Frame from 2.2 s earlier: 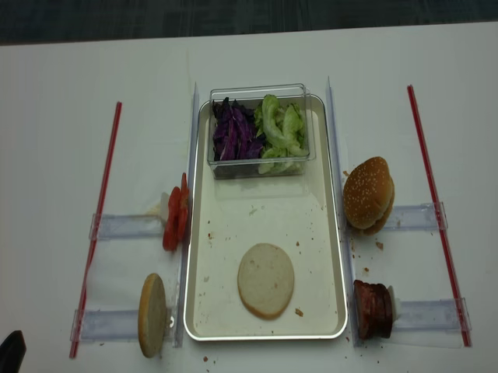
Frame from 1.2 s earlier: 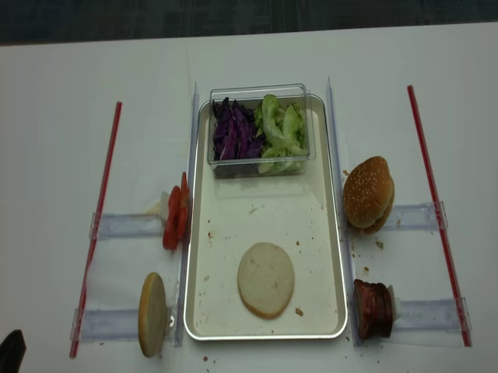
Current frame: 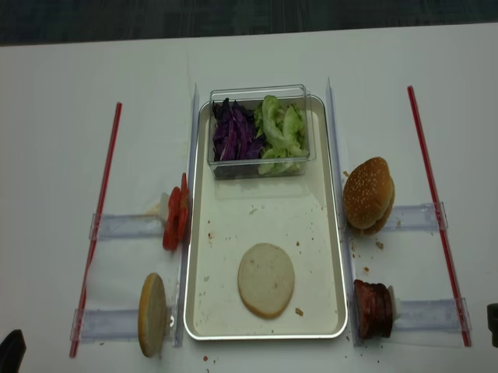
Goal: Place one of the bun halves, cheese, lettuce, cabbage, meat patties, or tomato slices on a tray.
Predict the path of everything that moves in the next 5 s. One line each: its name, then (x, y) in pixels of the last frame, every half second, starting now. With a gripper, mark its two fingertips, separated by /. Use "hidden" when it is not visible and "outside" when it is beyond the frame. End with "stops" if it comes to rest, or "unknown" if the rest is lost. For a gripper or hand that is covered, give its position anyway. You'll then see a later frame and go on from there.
right gripper: outside (487, 333)/(496, 331) (483, 283)/(496, 280) (467, 214)/(496, 211) (446, 146)/(486, 143) (428, 108)/(468, 106) (415, 88)/(451, 87) (401, 68)/(434, 67) (350, 82)/(381, 77) (304, 98)/(334, 91) (268, 110)/(298, 104)

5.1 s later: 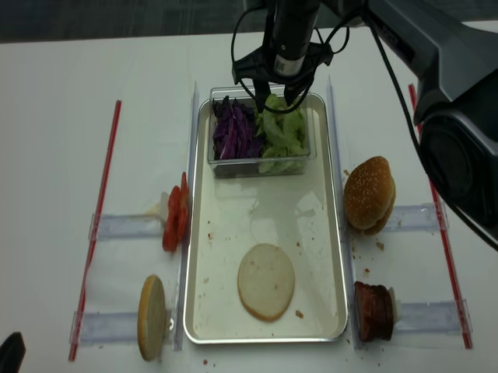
green lettuce leaf: (275, 127) (275, 127) (276, 128) (277, 128) (278, 113) (278, 112) (278, 127) (278, 141) (282, 166) (291, 214) (287, 250)
right gripper: (260, 113)/(289, 106) (263, 126)/(287, 122) (269, 134)/(282, 132) (273, 134)/(279, 133) (273, 117)/(278, 116) (273, 115)/(277, 114) (274, 131)/(278, 130) (274, 147)/(279, 146) (280, 173)/(285, 171) (288, 217)/(293, 215) (284, 251)/(289, 248)

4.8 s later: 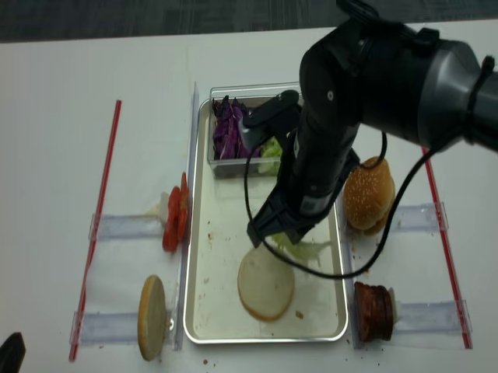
green lettuce leaf: (296, 243) (274, 260) (269, 267) (271, 273) (272, 277) (271, 274) (268, 270) stops
right gripper: (293, 244)/(297, 242) (271, 260)/(276, 258) (264, 270)/(269, 268) (264, 277)/(270, 274) (262, 285)/(274, 276) (255, 294)/(284, 266) (248, 285)/(280, 256) (244, 260)/(277, 232) (263, 223)/(297, 201) (311, 179)/(346, 165) (362, 137)/(398, 132)

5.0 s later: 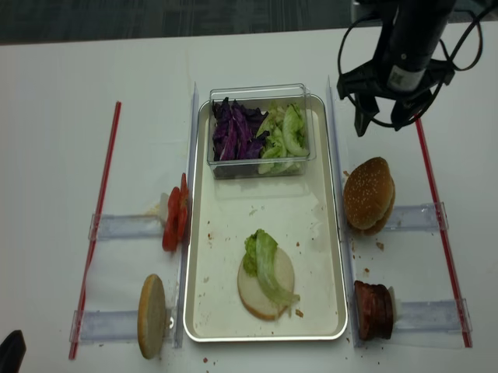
right gripper: (360, 137)/(396, 131) (384, 138)/(422, 135) (408, 140)/(447, 138) (432, 158)/(473, 158) (454, 240)/(496, 240) (467, 298)/(496, 299) (477, 321)/(496, 323) (486, 334)/(496, 337) (490, 340)/(496, 344) outside outside

